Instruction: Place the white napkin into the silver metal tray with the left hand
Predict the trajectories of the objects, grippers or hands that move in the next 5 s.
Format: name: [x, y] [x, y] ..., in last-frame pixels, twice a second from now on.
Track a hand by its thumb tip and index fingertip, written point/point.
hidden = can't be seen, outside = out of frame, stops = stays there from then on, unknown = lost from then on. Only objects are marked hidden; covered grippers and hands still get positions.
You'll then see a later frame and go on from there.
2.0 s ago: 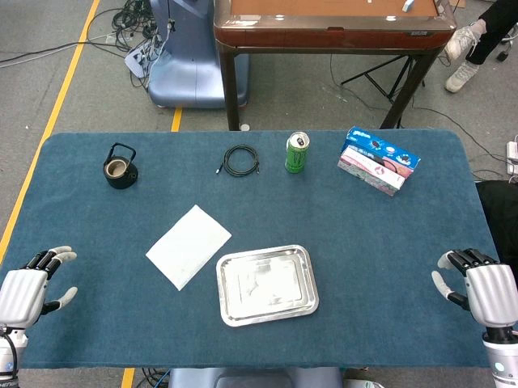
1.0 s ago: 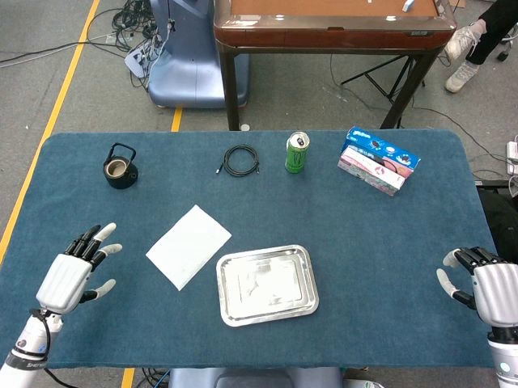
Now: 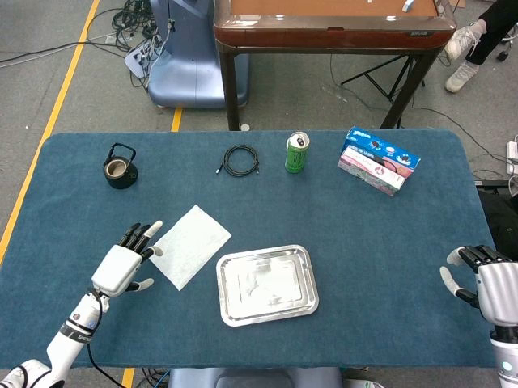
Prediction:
white napkin: [189, 247] [189, 247] [189, 247] [189, 247] [189, 247] [189, 247] [190, 245] [191, 243] [191, 242] [202, 253] [223, 278]
left robot hand: [152, 280]/[161, 254] [158, 281]/[166, 257] [155, 280]/[162, 257] [158, 280]/[163, 261] [161, 279]/[165, 262] [167, 277]/[170, 262] [169, 275]/[171, 263] [169, 270]/[170, 265] [169, 269]/[170, 266] [177, 276]/[179, 274] [192, 294]/[194, 291]

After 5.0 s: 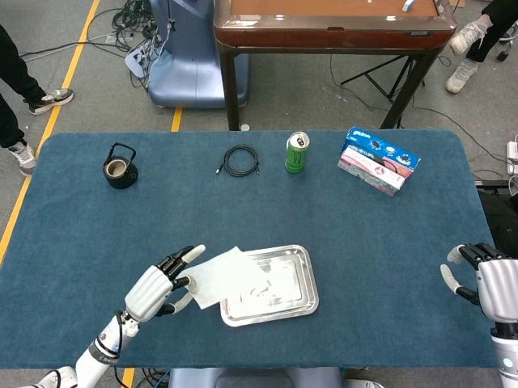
white napkin: [223, 277] [233, 288] [239, 289] [246, 288] [253, 288] [255, 288] [257, 291] [260, 289] [263, 288] [266, 286] [269, 284]
left robot hand: [191, 293]/[193, 291] [200, 298]/[202, 295] [205, 297]/[207, 294] [209, 296]/[212, 294] [215, 297]/[217, 295] [217, 297]/[223, 289] [219, 306]/[235, 272] [222, 302]/[237, 268] [225, 301]/[241, 266] [229, 301]/[246, 264] [233, 299]/[250, 262]
right robot hand: [443, 266]/[449, 259] [445, 265]/[452, 259] [448, 265]/[454, 258] [457, 264]/[464, 257] [463, 264]/[471, 258] [466, 264]/[473, 258] [467, 264]/[475, 258] [469, 264]/[477, 258] stops

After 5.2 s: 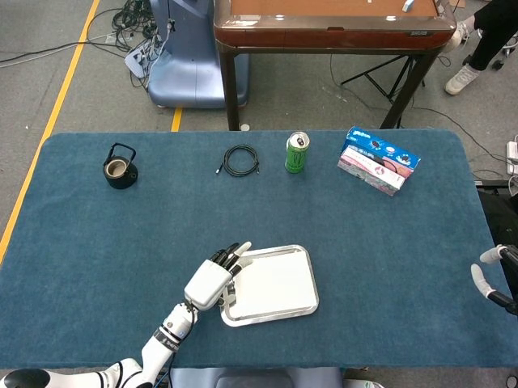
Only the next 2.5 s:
left robot hand: [235, 297]/[252, 261] [231, 293]/[253, 252] [198, 282]/[214, 237] [147, 276]/[152, 226] [97, 280]/[89, 227] [85, 286]/[72, 233]
right robot hand: [474, 265]/[482, 259] [474, 265]/[482, 259] [468, 265]/[475, 258] [461, 264]/[469, 258] stops

